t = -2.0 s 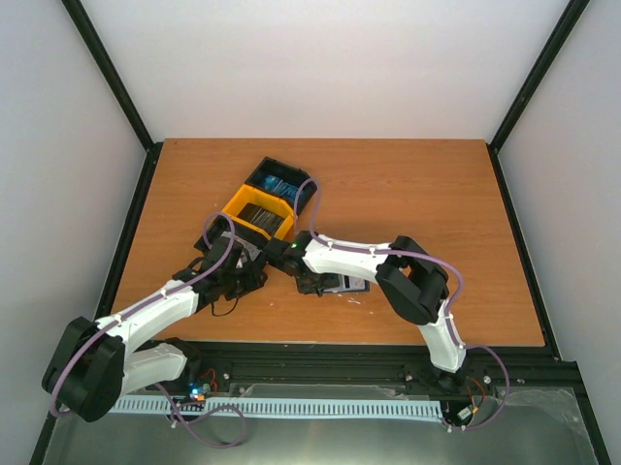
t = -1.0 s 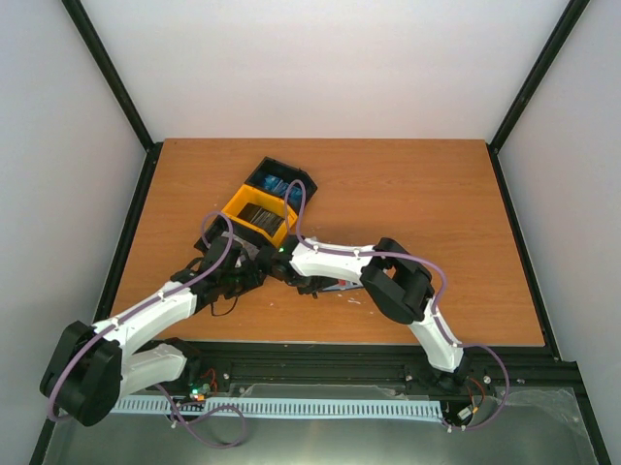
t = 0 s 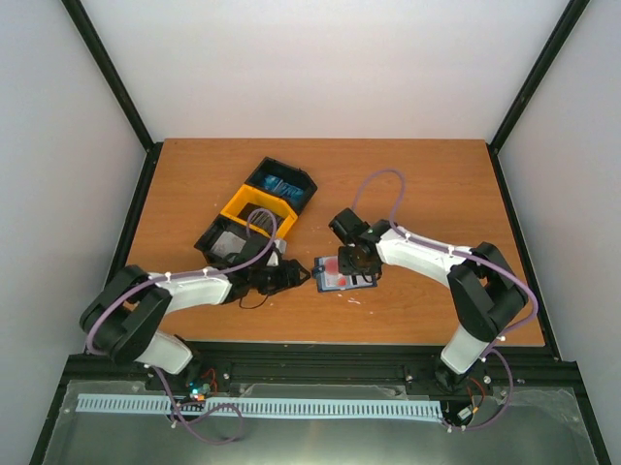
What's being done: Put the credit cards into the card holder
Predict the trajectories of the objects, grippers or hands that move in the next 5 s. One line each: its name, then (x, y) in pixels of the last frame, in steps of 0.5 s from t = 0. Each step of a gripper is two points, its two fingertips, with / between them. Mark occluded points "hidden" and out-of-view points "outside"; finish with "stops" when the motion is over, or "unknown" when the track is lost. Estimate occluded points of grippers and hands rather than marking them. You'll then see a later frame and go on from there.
robot's left gripper: (292, 282)/(310, 275) (311, 279)/(320, 275) (322, 277)/(329, 273) (325, 280)/(333, 275) (334, 275)/(341, 270) (347, 264)/(354, 260) (359, 262)/(367, 257) (345, 241)/(360, 237) (267, 197)/(291, 191) (250, 200)/(265, 199) (253, 218)/(268, 218)
robot's right gripper: (348, 267)/(359, 267) (348, 278)/(355, 278) (349, 278)/(355, 278) (349, 278)/(355, 278) (350, 278)/(356, 278) (374, 263)/(381, 264) (390, 255)/(398, 257) (373, 254)/(388, 257) (361, 252)/(381, 255) (357, 241)/(376, 242) (352, 241)/(370, 242)

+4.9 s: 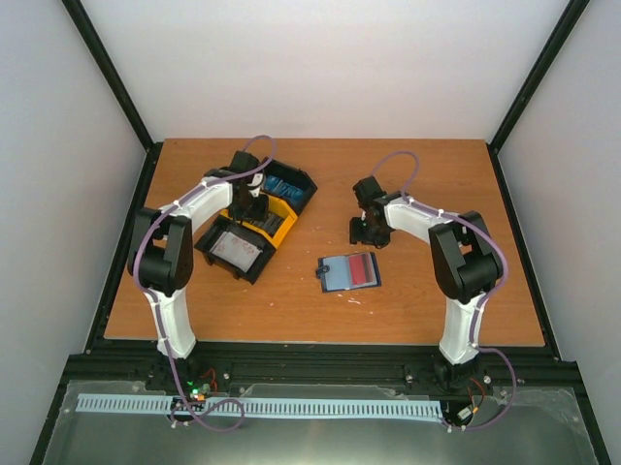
black and yellow card bins: (256, 219) (248, 237) (243, 249) (243, 249) (243, 249) (242, 248) (241, 248) (239, 247) (238, 246) (236, 245) (233, 244)
black credit card: (258, 216) (249, 235) (244, 248) (244, 248) (244, 248) (243, 247) (242, 246) (240, 245) (239, 244) (236, 242) (234, 241)
robot's left gripper: (252, 217)/(267, 217) (252, 229)/(265, 229) (236, 248)/(246, 249) (234, 238)/(244, 240) (233, 239)/(240, 240) (232, 235)/(237, 236) (233, 234)/(242, 236) (233, 236)/(238, 238) (228, 234)/(233, 236) (223, 230)/(228, 231) (217, 229)/(222, 230)

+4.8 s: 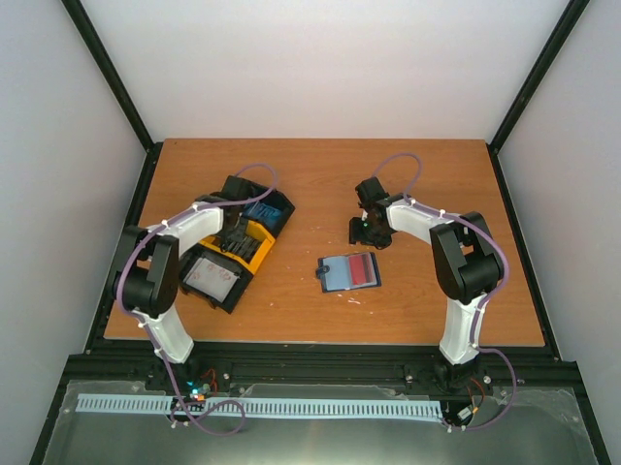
black credit card: (235, 241) (233, 240) (231, 239) (231, 239) (231, 238) (231, 236) (231, 203) (303, 222) (336, 246) (341, 263) (340, 269)
robot's left gripper: (220, 230)/(225, 231) (215, 228)/(220, 229) (212, 227)/(216, 228) (209, 227)/(211, 227) (210, 231)/(215, 232) (213, 234)/(213, 234) (221, 199)/(221, 199) (301, 214)/(302, 214) (338, 247)/(338, 247) (339, 259)/(339, 259) (338, 267)/(339, 267)
robot's right gripper: (350, 241)/(368, 243) (350, 241)/(368, 243) (350, 241)/(368, 243) (351, 241)/(368, 243) (350, 241)/(368, 243) (351, 242)/(368, 243) (356, 241)/(375, 243) (363, 245)/(384, 250) (368, 270)/(385, 274) (371, 278)/(384, 281) (372, 284)/(379, 286)

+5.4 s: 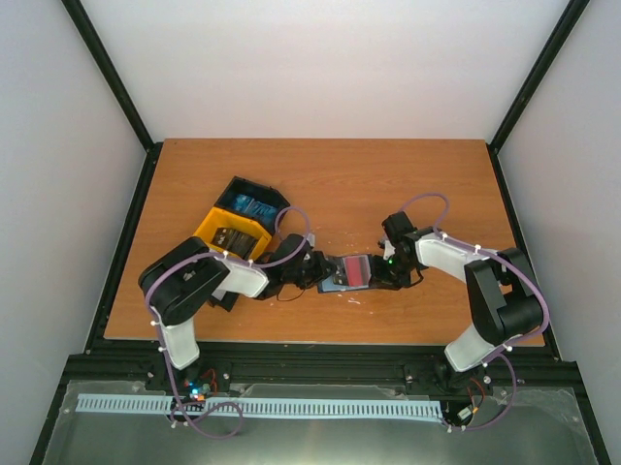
dark blue card holder: (346, 273) (345, 273) (345, 273) (345, 273) (345, 273) (345, 272) (345, 271) (342, 271) (336, 271) (325, 277) (314, 285)
black credit card: (339, 270) (340, 266) (341, 271) (345, 272) (344, 271) (348, 271) (350, 270) (348, 270) (342, 272) (333, 277) (322, 284)
robot's left gripper: (336, 268)/(336, 268) (338, 265)/(338, 265) (339, 270)/(339, 270) (344, 270)/(344, 270) (342, 268)/(343, 267) (347, 270)/(348, 270) (345, 271)/(354, 264) (341, 270)/(359, 261) (335, 271)/(361, 260) (319, 279)/(347, 267) (308, 286)/(329, 273)
robot's right gripper: (370, 285)/(377, 287) (369, 285)/(376, 287) (369, 285)/(376, 287) (370, 286)/(376, 287) (370, 286)/(376, 287) (370, 286)/(376, 287) (370, 285)/(375, 286) (370, 284)/(375, 285) (362, 267)/(370, 269) (357, 266)/(365, 268) (356, 268)/(363, 270)

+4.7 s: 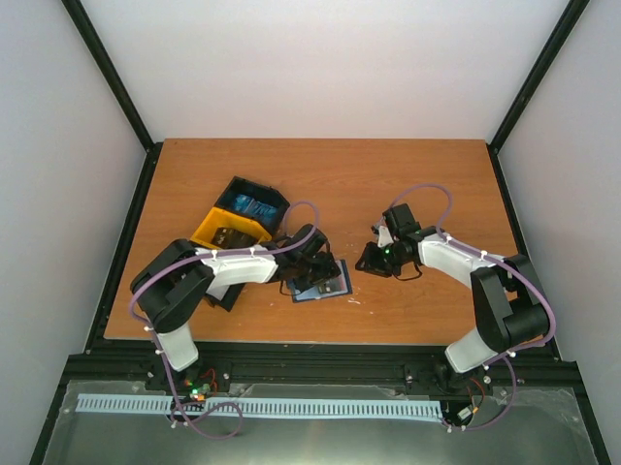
dark blue card holder: (320, 281) (309, 288) (309, 288) (313, 286) (319, 282) (319, 278) stops
black credit card: (328, 280) (316, 287) (317, 286) (321, 284) (327, 280) (330, 276) (331, 276) stops
robot's left gripper: (318, 281)/(339, 271) (302, 286)/(325, 270) (299, 290)/(318, 276) (307, 286)/(319, 277) (318, 280)/(332, 272) (315, 275)/(334, 268) (311, 274)/(325, 269) (320, 269)/(329, 267) (327, 268)/(337, 265) (313, 260)/(332, 256) (267, 238)/(291, 229)
robot's right gripper: (356, 267)/(364, 270) (356, 269)/(363, 271) (351, 271)/(359, 273) (344, 280)/(348, 281) (344, 283)/(347, 283) (347, 274)/(352, 275) (353, 270)/(360, 271) (349, 276)/(356, 277) (349, 275)/(354, 275) (355, 267)/(362, 268) (327, 260)/(340, 261)

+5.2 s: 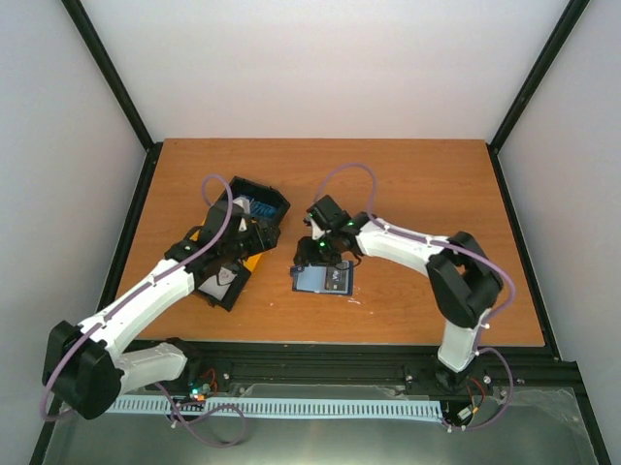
dark blue card holder: (322, 276) (322, 276) (323, 276) (325, 276) (355, 273) (372, 272) (383, 273) (389, 272) stops
black credit card: (336, 276) (336, 276) (336, 277) (335, 277) (367, 273) (381, 272) (386, 274) hidden hidden hidden hidden
robot's left gripper: (254, 239)/(278, 230) (252, 243)/(276, 235) (252, 243)/(276, 236) (262, 241)/(286, 235) (280, 252)/(301, 246) (290, 248)/(310, 244) (300, 245)/(319, 242) (302, 246)/(321, 243) (311, 243)/(331, 243) (349, 250)/(363, 251) (360, 260)/(369, 260)
robot's right gripper: (296, 262)/(310, 262) (291, 269)/(308, 269) (293, 269)/(299, 270) (297, 258)/(298, 258) (332, 265)/(333, 265) (351, 255)/(352, 255) (378, 250)/(381, 251) (407, 269)/(409, 270) (415, 276)/(432, 279) (402, 251)/(419, 257) (394, 260)/(400, 261)

